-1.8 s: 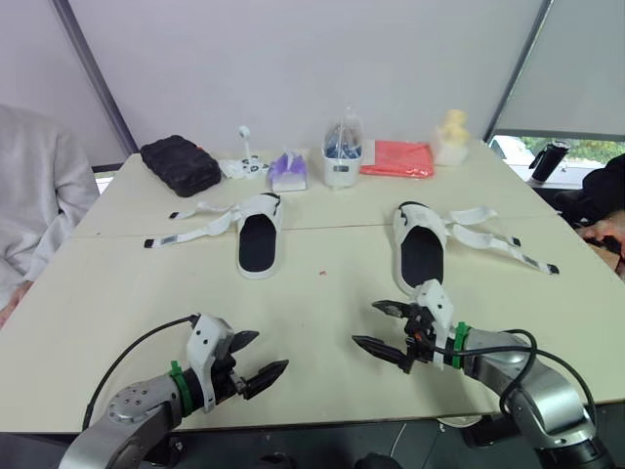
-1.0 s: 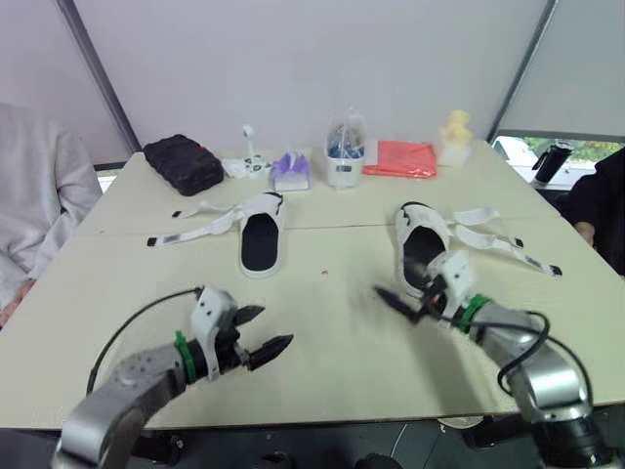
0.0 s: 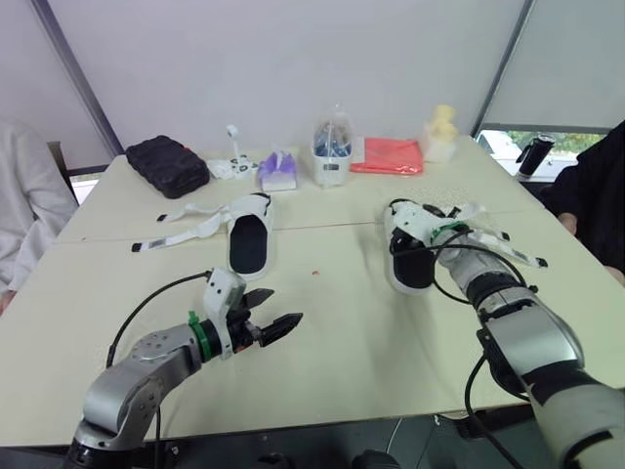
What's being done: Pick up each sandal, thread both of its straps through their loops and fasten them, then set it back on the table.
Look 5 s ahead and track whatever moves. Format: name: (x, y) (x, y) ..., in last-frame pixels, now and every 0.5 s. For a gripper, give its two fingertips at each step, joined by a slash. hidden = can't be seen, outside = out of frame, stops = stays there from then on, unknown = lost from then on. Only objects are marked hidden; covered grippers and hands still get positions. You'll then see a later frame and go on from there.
white sandal with black insole: (416, 242) (397, 239) (376, 292) (371, 298) (366, 305) (370, 307) (374, 308) (374, 308) (372, 307) (372, 303) (372, 298)
left gripper: (274, 291)/(303, 314) (266, 294)/(295, 316) (261, 308)/(291, 328) (280, 300)/(298, 322) (299, 292)/(305, 317) (320, 307)/(322, 322) (334, 317)/(334, 326) (335, 317)/(335, 326) (333, 316)/(333, 325) (336, 316)/(336, 324) (338, 314)/(338, 323)
right gripper: (424, 205)/(398, 231) (381, 209)/(375, 236) (348, 278)/(369, 296) (369, 271)/(382, 297) (390, 264)/(394, 297) (386, 238)/(383, 251) (379, 225)/(383, 234) (371, 229)/(391, 245) (375, 220)/(385, 233) (381, 203)/(378, 215) (367, 202)/(362, 207)

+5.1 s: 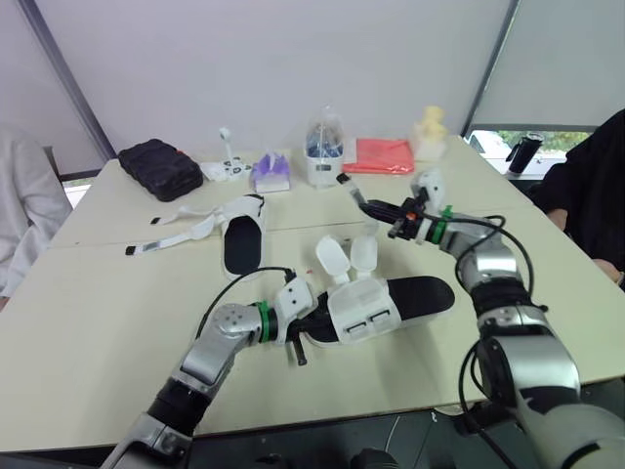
white sandal with black insole: (372, 298) (371, 308) (378, 311) (383, 313) (384, 312) (387, 312) (387, 312) (388, 312) (392, 311) (396, 309) (399, 313)
left gripper: (338, 314)/(338, 322) (331, 295)/(331, 303) (340, 290)/(340, 297) (344, 293)/(344, 300) (343, 303)/(343, 311) (348, 306)/(348, 314) stops
right gripper: (364, 202)/(358, 206) (356, 299)/(362, 311) (422, 243)/(406, 253) (448, 251)/(428, 263) (411, 331)/(406, 350) (370, 355)/(365, 366) (371, 354)/(364, 366) (351, 345)/(346, 347) (359, 338)/(355, 339) (376, 282)/(372, 283) (382, 291)/(378, 292)

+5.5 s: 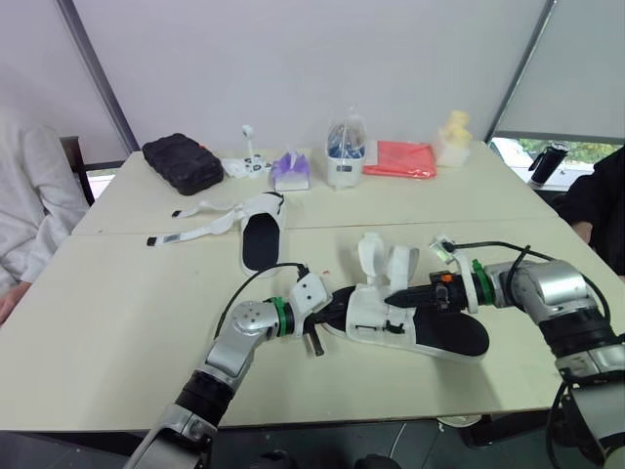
white sandal with black insole: (401, 317) (404, 317) (406, 317) (407, 316) (407, 314) (408, 314) (412, 319) stops
left gripper: (353, 308)/(353, 316) (355, 310)/(355, 318) (357, 313)/(357, 321) (358, 316)/(358, 323) (360, 317)/(360, 325) stops
right gripper: (388, 299)/(384, 300) (399, 295)/(392, 304) (409, 301)/(399, 316) (410, 343)/(401, 358) (402, 360)/(397, 365) (399, 401)/(394, 404) (393, 358)/(389, 359) (389, 300)/(385, 296) (398, 280)/(389, 274) (414, 240)/(399, 252) (408, 249)/(399, 256)

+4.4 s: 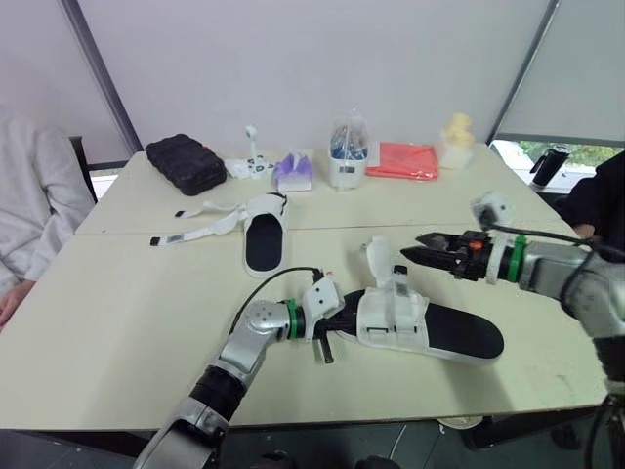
right gripper: (415, 238)/(399, 251) (409, 247)/(399, 256) (404, 256)/(399, 260) (403, 267)/(399, 269) (405, 278)/(401, 280) (397, 277)/(393, 278) (376, 256)/(372, 256) (356, 236)/(351, 234) (352, 223)/(347, 221) (359, 215)/(355, 213) (370, 233)/(366, 233)

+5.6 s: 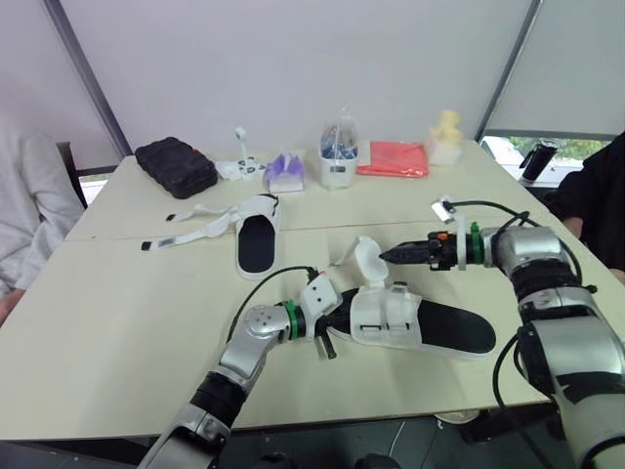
right gripper: (384, 255)/(379, 256) (367, 242)/(362, 242) (351, 229)/(345, 228) (343, 222)/(337, 220) (368, 237)/(362, 238) (378, 253)/(373, 254) (343, 252)/(337, 248) (327, 241)/(321, 233) (326, 225)/(320, 215) (340, 216)/(334, 214) (342, 252)/(342, 256)

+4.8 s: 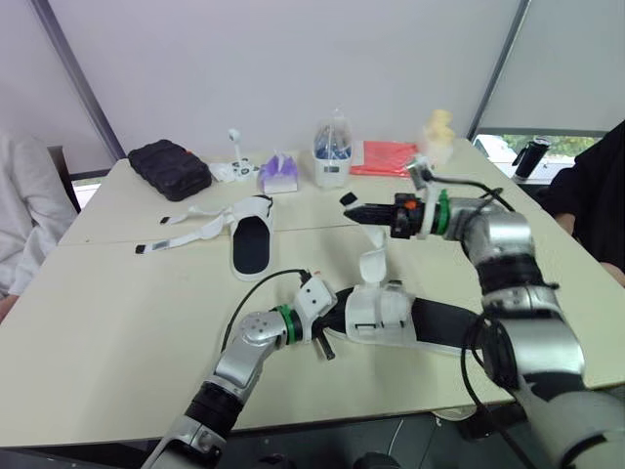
white sandal with black insole: (402, 316) (407, 320) (413, 326) (410, 320) (410, 320) (416, 328) (418, 328) stops
left gripper: (353, 312)/(353, 320) (355, 312)/(355, 320) (361, 315)/(361, 323) (364, 321)/(364, 329) (366, 327)/(366, 335) (368, 331)/(368, 339) stops
right gripper: (348, 211)/(343, 213) (337, 301)/(341, 305) (381, 342)/(384, 368) (455, 331)/(440, 360) (464, 319)/(441, 339) (430, 330)/(412, 350) (418, 340)/(401, 363) (407, 351)/(390, 377) (398, 343)/(384, 364) (391, 323)/(382, 333) (384, 303)/(379, 302)

